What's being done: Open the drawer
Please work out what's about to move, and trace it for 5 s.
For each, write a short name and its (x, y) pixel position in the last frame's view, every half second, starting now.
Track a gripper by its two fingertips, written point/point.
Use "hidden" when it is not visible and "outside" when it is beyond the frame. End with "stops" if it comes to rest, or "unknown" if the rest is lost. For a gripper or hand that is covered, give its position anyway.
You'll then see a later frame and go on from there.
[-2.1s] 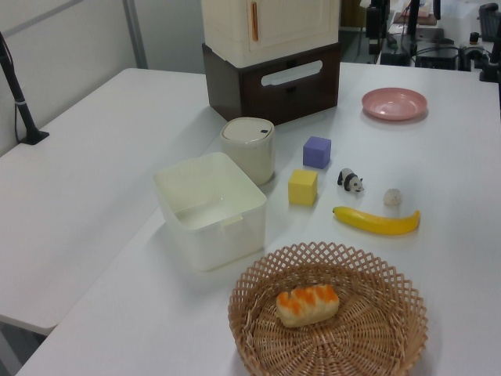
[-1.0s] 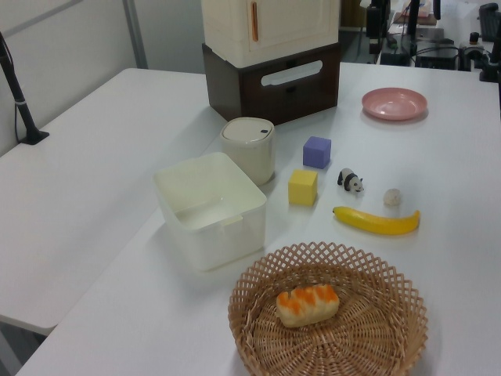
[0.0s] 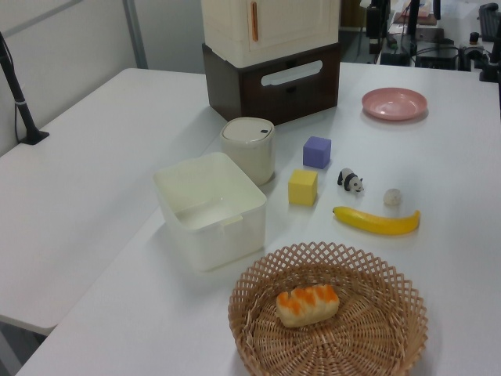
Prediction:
gripper: (382, 37)/(375, 53) (381, 38)/(375, 54) (379, 40)/(377, 55) (365, 46)/(373, 62) (336, 64)/(346, 81) (319, 68)/(331, 88) (307, 68)/(319, 90) (298, 72)/(309, 94) (298, 71)/(308, 92) (298, 76)/(303, 87) (298, 77)/(300, 81)

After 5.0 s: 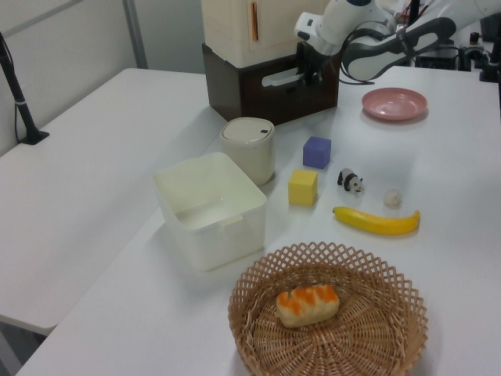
dark brown drawer with white handle: (290, 76) (293, 78) (299, 82) stops
gripper: (298, 77)/(300, 81) (302, 80)/(304, 84) (313, 88)/(315, 92) (318, 92)/(320, 97) (317, 76)/(328, 97) (327, 73)/(340, 96) (341, 80)/(350, 102) (357, 73)/(357, 94) (369, 60)/(364, 77) (377, 54)/(370, 71) (376, 53)/(370, 69)

